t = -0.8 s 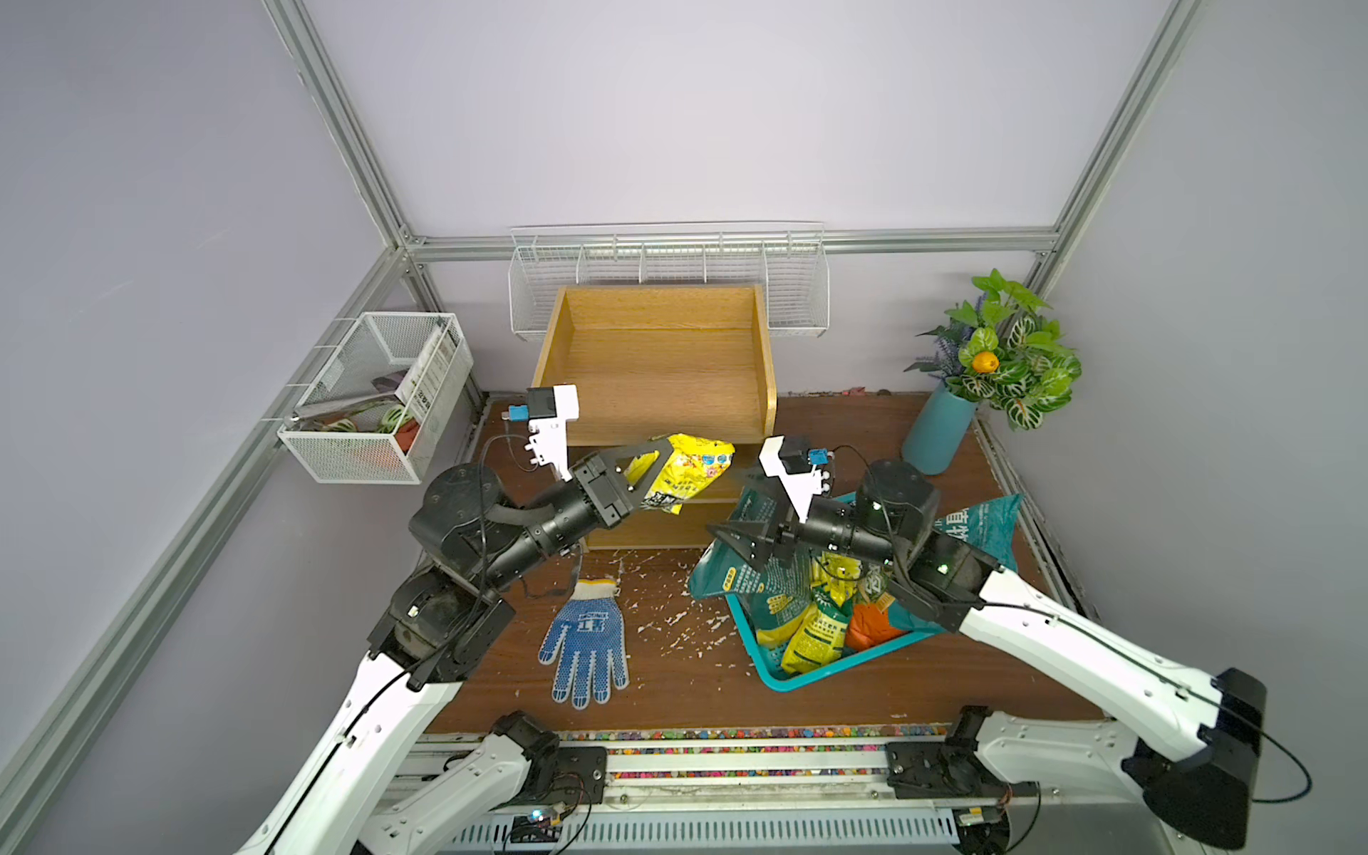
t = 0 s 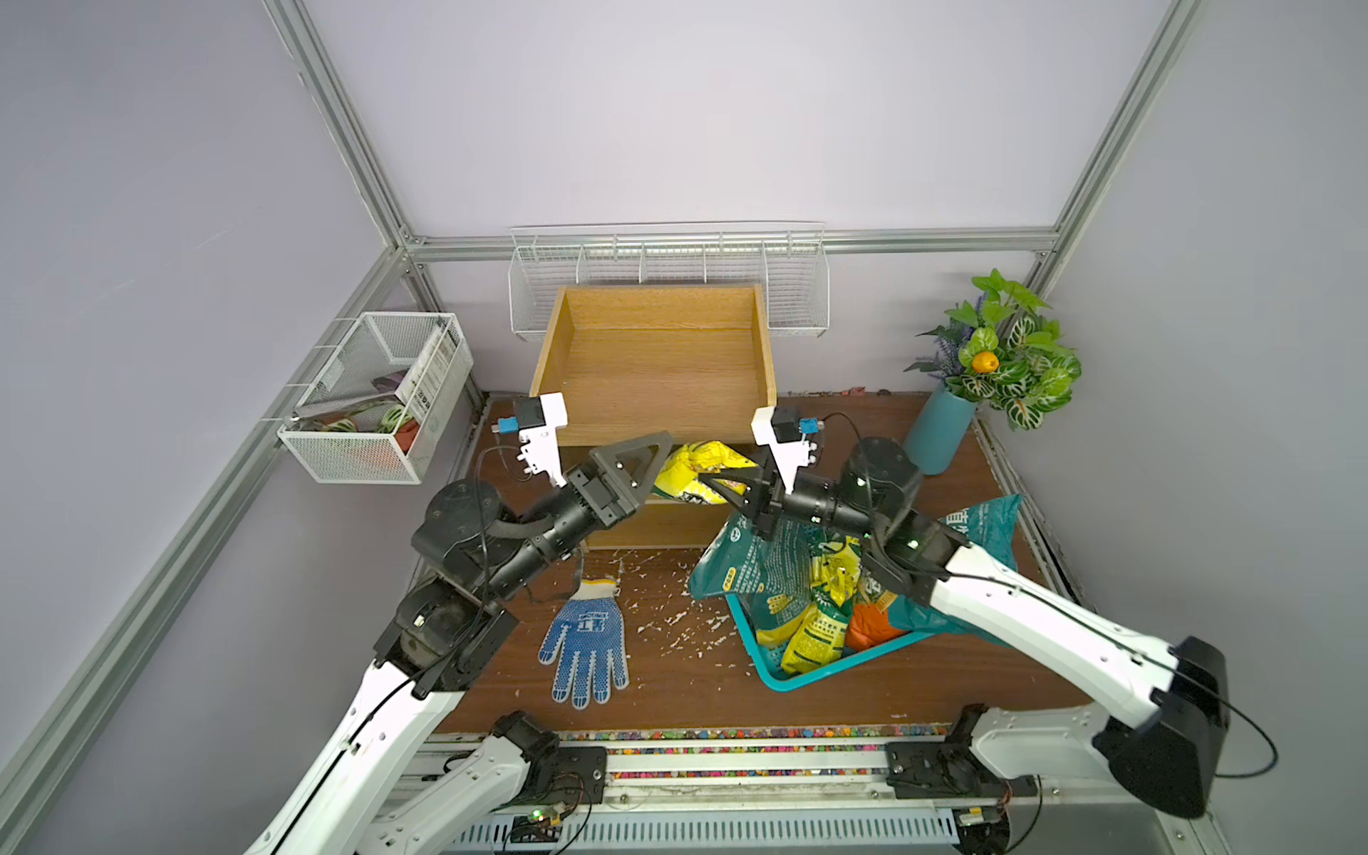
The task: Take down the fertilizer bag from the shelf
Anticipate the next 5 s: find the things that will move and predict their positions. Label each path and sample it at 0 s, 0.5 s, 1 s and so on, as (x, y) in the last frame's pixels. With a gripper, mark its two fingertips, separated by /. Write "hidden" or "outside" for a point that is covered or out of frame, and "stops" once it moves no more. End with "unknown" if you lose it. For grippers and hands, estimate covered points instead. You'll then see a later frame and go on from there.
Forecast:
small yellow fertilizer bag: (701, 472) (773, 502) (844, 532) (823, 528) (817, 537) (804, 534) stops
teal bag with white lettering: (958, 556) (958, 556) (958, 556) (958, 556) (958, 556) (958, 556) (957, 566) (952, 583) (945, 586) (938, 575) (936, 569)
robot's left gripper: (648, 450)/(669, 438) (626, 465)/(667, 451) (638, 478)/(678, 462) (628, 489)/(669, 472) (609, 495)/(655, 479) (591, 502)/(637, 486) (545, 510)/(602, 491) (487, 534)/(547, 505) (501, 525)/(560, 514) (515, 517)/(568, 508) (515, 511)/(568, 505)
robot's right gripper: (700, 474)/(701, 471) (856, 477)/(859, 476) (845, 531)/(848, 531) (810, 526)/(813, 527) (808, 540)/(812, 542) (794, 539)/(797, 541) (817, 523)/(843, 530) (948, 484)/(982, 497) (965, 503)/(997, 516) (947, 460)/(981, 467) (911, 447)/(967, 450)

